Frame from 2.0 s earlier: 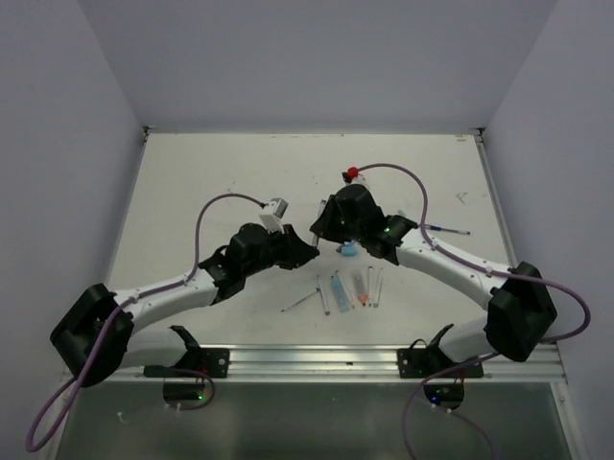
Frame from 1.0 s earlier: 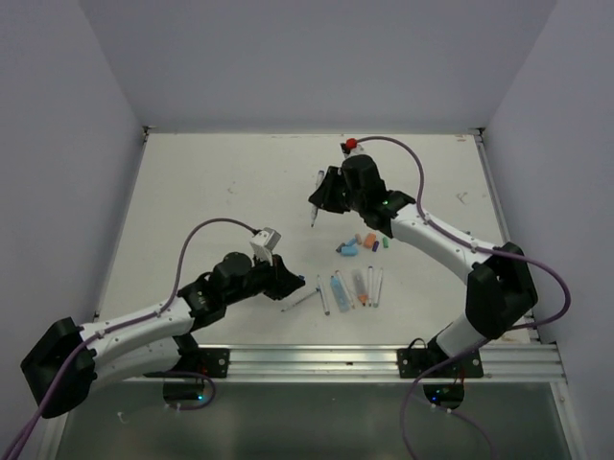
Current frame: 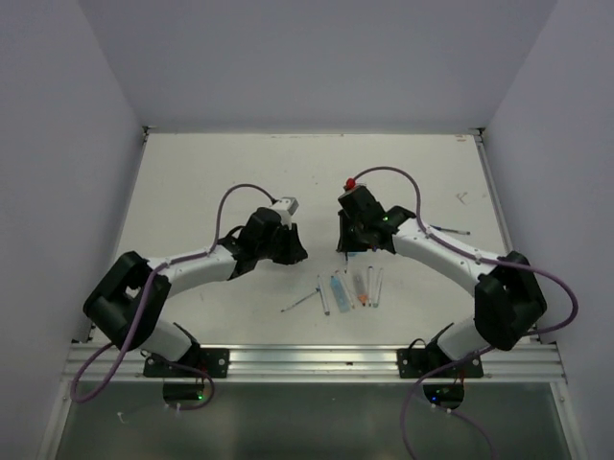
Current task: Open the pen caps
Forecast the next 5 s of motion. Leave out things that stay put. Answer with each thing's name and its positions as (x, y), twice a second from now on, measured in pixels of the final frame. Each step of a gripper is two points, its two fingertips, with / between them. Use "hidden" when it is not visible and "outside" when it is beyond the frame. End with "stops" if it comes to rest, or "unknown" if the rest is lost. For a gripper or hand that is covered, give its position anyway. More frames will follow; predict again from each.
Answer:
white marker with blue tip: (345, 241) (389, 280) (386, 286) stops
white marker with light green ends: hidden (413, 226) (413, 226) (413, 226) (413, 226) (413, 226) (411, 227) (407, 228) (391, 232) (366, 255) (352, 266)
robot's left gripper: (304, 254)/(306, 254) (323, 251)/(326, 252) (321, 252)/(325, 253) (317, 248)/(326, 249) (312, 237)/(322, 239) (302, 251)/(312, 254) (302, 255)/(311, 258) (301, 256)/(311, 259) (307, 256)/(316, 259) (319, 245)/(328, 246) (327, 253)/(333, 251)
robot's right gripper: (341, 247)/(345, 247) (386, 279)/(390, 279) (382, 286)/(386, 287) (375, 284)/(385, 285) (380, 246)/(399, 249) (390, 220)/(409, 222) (398, 219)/(416, 220) (404, 222)/(409, 223) (394, 226)/(397, 226) (356, 242)/(359, 242) (341, 260)/(343, 259)

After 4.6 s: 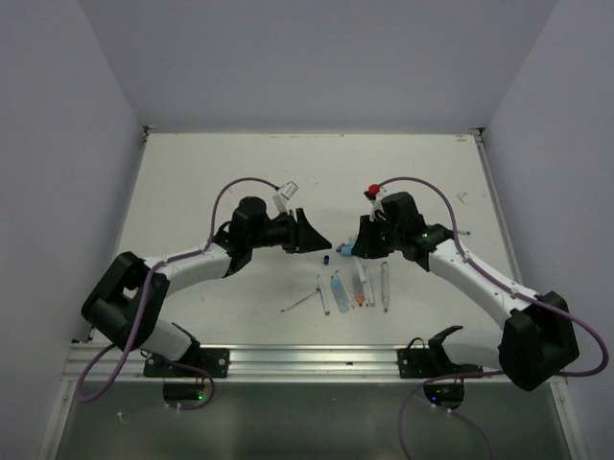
white marker with light green ends: (359, 263) (350, 267) (340, 271) (333, 275) (331, 274) (330, 274) (329, 274) (345, 272) (362, 269) (373, 273) (376, 280)
light green marker cap: hidden hidden hidden (325, 259) hidden hidden hidden hidden (299, 241) (302, 250) (310, 248)
robot's left gripper: (323, 244)/(331, 244) (328, 253)/(334, 250) (331, 252)/(336, 248) (331, 254)/(334, 250) (330, 251)/(330, 251) (329, 255)/(329, 254) (327, 254)/(327, 253) (316, 236)/(316, 235) (302, 232)/(303, 232) (305, 248)/(305, 247) (307, 253)/(311, 251)
robot's right gripper: (353, 251)/(356, 251) (337, 261)/(340, 260) (330, 264)/(333, 263) (326, 264)/(329, 263) (325, 260)/(328, 259) (322, 265)/(327, 264) (322, 268)/(323, 267) (327, 277)/(328, 276) (353, 258)/(355, 257) (371, 261)/(374, 260) (373, 271)/(375, 271)

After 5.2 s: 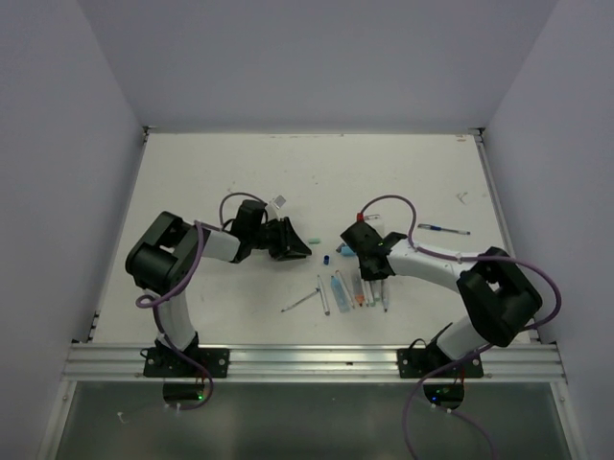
robot's left gripper: (306, 254)/(311, 252) (324, 259)/(324, 259) (329, 258)/(329, 258) (333, 246)/(333, 246) (316, 240)/(319, 240) (313, 255)/(313, 255) (321, 261)/(321, 261) (328, 261)/(328, 261) (330, 258)/(330, 258) (332, 254)/(332, 254) (330, 250)/(330, 250)
robot's right gripper: (373, 274)/(375, 274) (367, 272)/(378, 270) (370, 261)/(382, 260) (380, 238)/(395, 240) (406, 228)/(431, 237) (416, 221)/(440, 236) (400, 222)/(424, 232) (365, 230)/(365, 230) (341, 241)/(341, 241) (332, 247)/(332, 247) (349, 229)/(354, 230)

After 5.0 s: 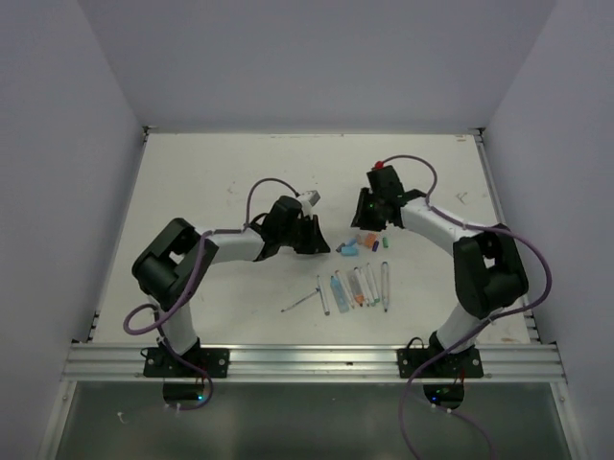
blue ballpoint pen: hidden hidden (444, 229) (442, 223) (385, 223) (341, 234) (334, 238) (333, 238) (328, 236) (305, 229) (302, 233)
blue ballpoint cap: hidden hidden (428, 227) (429, 234) (379, 239) (339, 253) (333, 256) (331, 257) hidden (301, 250) (293, 259)
robot's left gripper: (329, 249)/(330, 249) (321, 253)/(327, 255) (319, 265)/(325, 267) (320, 264)/(326, 267) (324, 264)/(331, 267) (331, 263)/(339, 264) (333, 264)/(339, 264) (336, 264)/(337, 264) (332, 262)/(332, 262) (309, 258)/(309, 258) (300, 268)/(300, 268)
robot's right gripper: (354, 225)/(361, 227) (424, 206)/(443, 221) (426, 218)/(443, 233) (437, 228)/(437, 228) (382, 227)/(383, 227) (341, 239)/(341, 239) (333, 244)/(333, 244) (326, 245)/(334, 247) (325, 243)/(326, 244) (300, 241)/(302, 241) (291, 249)/(292, 249)

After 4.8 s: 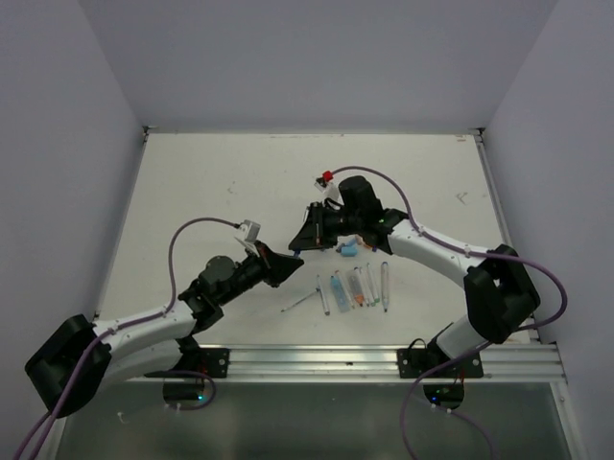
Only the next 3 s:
blue ballpoint pen: (302, 233) hidden hidden (397, 251) (395, 273) stops
blue ballpoint cap: (296, 255) (286, 267) (283, 264) (292, 247) (298, 248) (299, 253) (299, 254)
robot's left gripper: (303, 262)/(303, 262) (293, 282)/(293, 282) (291, 262)/(291, 262) (296, 250)/(296, 250) (297, 251)/(301, 251) (297, 247)/(306, 248) (296, 244)/(308, 245)
robot's right gripper: (293, 244)/(294, 244) (315, 203)/(316, 204) (356, 210)/(358, 210) (397, 264)/(399, 264) (394, 281)/(396, 282) (386, 280)/(397, 281) (384, 268)/(405, 270)

